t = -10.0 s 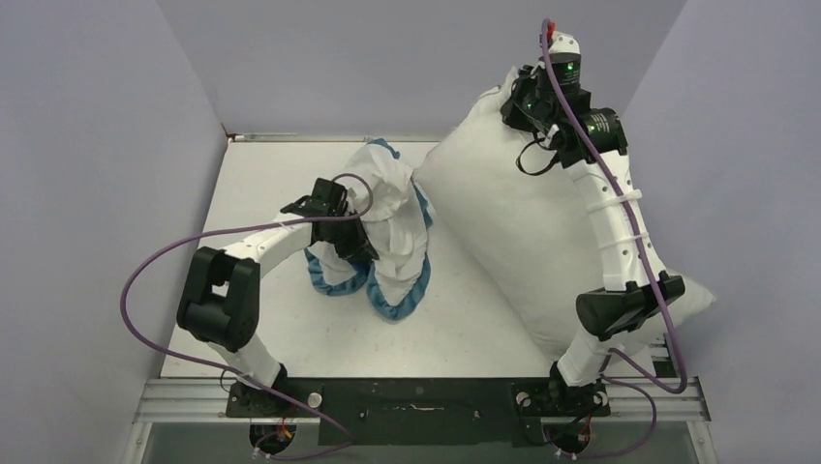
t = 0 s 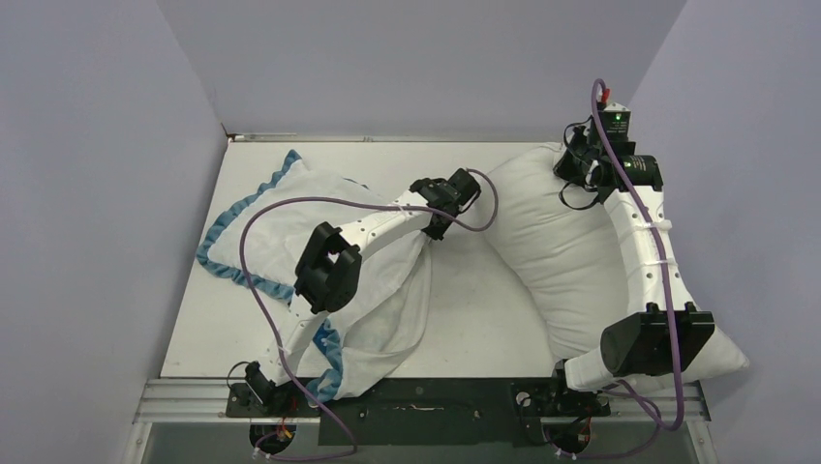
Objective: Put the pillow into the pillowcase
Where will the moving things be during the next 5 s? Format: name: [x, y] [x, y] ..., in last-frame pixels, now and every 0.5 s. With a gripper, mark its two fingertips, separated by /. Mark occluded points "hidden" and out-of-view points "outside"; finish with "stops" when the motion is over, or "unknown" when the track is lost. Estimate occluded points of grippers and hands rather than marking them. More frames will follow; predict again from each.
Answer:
white pillow: [600, 272] [585, 257] [526, 256] [523, 252] [517, 245] [508, 240] [500, 224] [492, 234] [487, 245] [480, 253] [488, 246]
white pillowcase with blue trim: [323, 267] [321, 264] [316, 250] [318, 244] [321, 235] [321, 233] [324, 220] [328, 218] [323, 224] [319, 228] [328, 221]
robot's left gripper: [422, 230]/[427, 233] [392, 191]/[394, 192] [382, 161]/[385, 160] [385, 156]/[387, 156] [389, 141]/[391, 140] [387, 138]/[389, 137] [386, 112]/[388, 111] [399, 118]/[401, 117] [391, 114]/[393, 113] [401, 121]/[403, 120] [389, 101]/[392, 101]
robot's right gripper: [557, 170]/[560, 172] [537, 153]/[540, 155] [455, 171]/[457, 171] [454, 165]/[457, 165] [453, 141]/[456, 142] [428, 150]/[430, 150] [442, 122]/[445, 123] [414, 136]/[416, 137] [398, 174]/[400, 174] [382, 185]/[384, 185] [409, 165]/[411, 166]

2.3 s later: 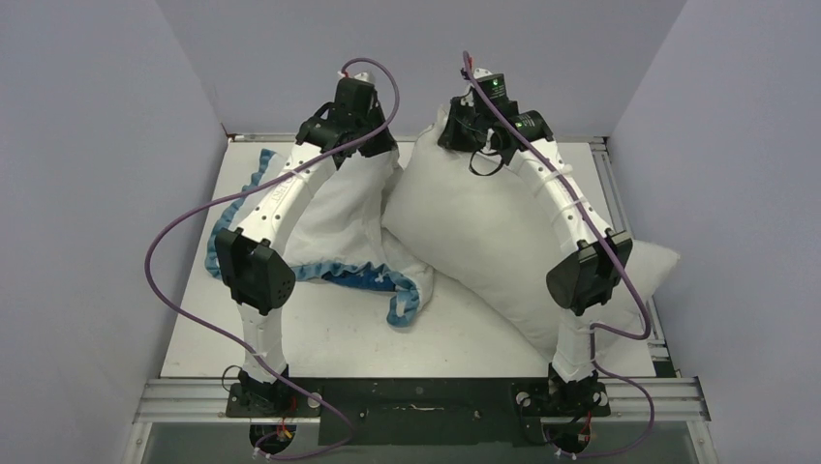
white pillow: [513, 241] [504, 231] [496, 229] [489, 240] [484, 251] [484, 249] [489, 249] stops
robot's left gripper: [393, 146]/[395, 145] [384, 121]/[386, 120] [394, 116]/[396, 115] [391, 115]/[393, 113] [395, 116]/[397, 114] [394, 123]/[396, 122] [385, 84]/[389, 83] [371, 151]/[397, 145] [391, 155]/[400, 154] [397, 159]/[402, 159] [388, 140]/[390, 140]
robot's right gripper: [439, 143]/[442, 143] [428, 138]/[430, 138] [428, 133]/[430, 134] [412, 160]/[415, 160] [389, 185]/[390, 185] [399, 170]/[401, 171] [407, 167]/[409, 168] [405, 182]/[407, 182] stops

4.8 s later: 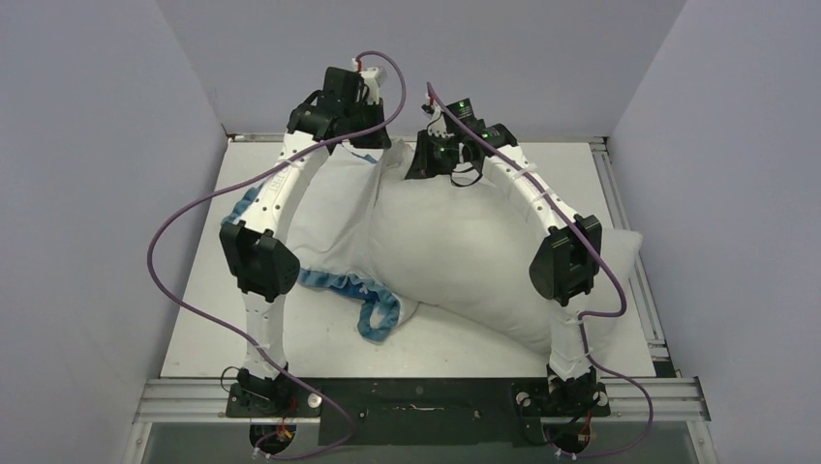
white pillow: [490, 254] [495, 251] [493, 256] [473, 269] [481, 276] [487, 281] [492, 285] [497, 289] [503, 294] [510, 300] [516, 305]
white pillowcase with blue trim: [323, 233] [326, 231] [323, 231] [313, 248] [315, 261] [318, 269] [321, 274] [325, 278] [328, 287] [331, 296] [333, 305]
robot's left gripper: [389, 145]/[391, 145] [404, 145]/[406, 145] [383, 131]/[385, 130] [388, 129]/[391, 129] [337, 183]/[368, 170] [361, 200]/[387, 185] [378, 215]/[393, 205] [386, 202]/[388, 201] [377, 200]/[379, 199] [347, 189]/[349, 188] [371, 233]/[398, 232]
robot's right gripper: [406, 182]/[409, 182] [417, 167]/[420, 167] [394, 185]/[396, 185] [372, 203]/[373, 203] [380, 215]/[382, 215] [386, 222]/[388, 222] [397, 231]/[400, 231] [402, 231]/[404, 231] [400, 232]/[402, 231] [413, 254]/[415, 254] [411, 256]/[413, 256]

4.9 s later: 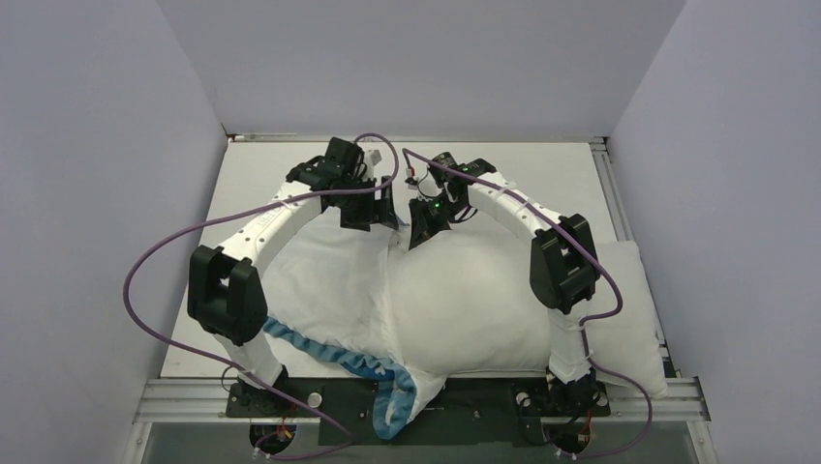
white pillow: [516, 305] [516, 305] [516, 303] [504, 291] [489, 275] [478, 256] [483, 254] [495, 255] [511, 262] [513, 269] [503, 264]
white pillowcase with blue trim: [333, 305] [335, 307] [334, 300] [330, 285] [326, 265] [326, 238] [341, 221] [345, 223] [354, 226] [354, 233] [349, 236]
robot's left gripper: [370, 229]/[396, 226] [373, 245]/[392, 246] [390, 229]/[392, 228] [395, 185]/[397, 185] [396, 173]/[398, 172] [417, 149]/[419, 148] [420, 188]/[422, 187] [432, 184]/[434, 184] [438, 181]/[440, 180] [452, 166]/[454, 165] [413, 173]/[450, 173]
robot's right gripper: [411, 256]/[413, 256] [412, 254]/[414, 254] [414, 252]/[416, 252] [401, 237]/[402, 237] [388, 212]/[389, 212] [384, 163]/[385, 164] [404, 172]/[407, 175] [426, 173]/[451, 187] [469, 157]/[500, 166] [452, 206]/[457, 207] [439, 194]/[441, 195]

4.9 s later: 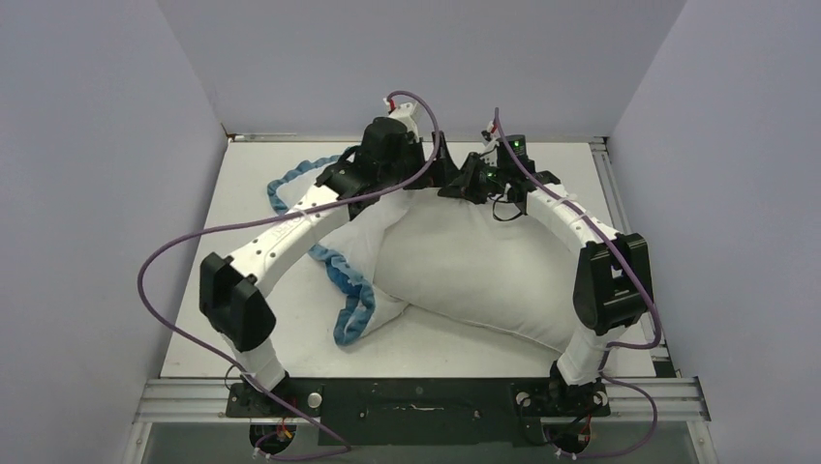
white pillow: [503, 264] [503, 264] [499, 262] [496, 256] [491, 252] [488, 251] [485, 254] [475, 230] [464, 222] [452, 215] [442, 247]
white pillowcase with blue trim: [349, 236] [349, 236] [347, 236] [348, 230] [347, 228] [349, 226] [347, 223] [346, 206] [339, 212] [331, 220] [349, 196]
robot's left gripper: [422, 174]/[458, 172] [375, 193]/[412, 197] [392, 202]/[397, 203] [402, 196]/[404, 196] [404, 203]/[436, 201] [323, 260]/[362, 252] [369, 303]/[378, 297] [411, 245]/[413, 244] [384, 277]/[411, 271] [354, 274]/[371, 252] [348, 235]/[360, 212]
robot's right gripper: [439, 194]/[441, 195] [438, 194]/[441, 195] [434, 193]/[436, 195] [431, 187]/[433, 189] [425, 167]/[447, 179] [421, 218]/[457, 205] [408, 239]/[411, 238] [407, 186]/[409, 187] [390, 180]/[418, 189] [446, 145]/[475, 155] [449, 208]/[475, 218]

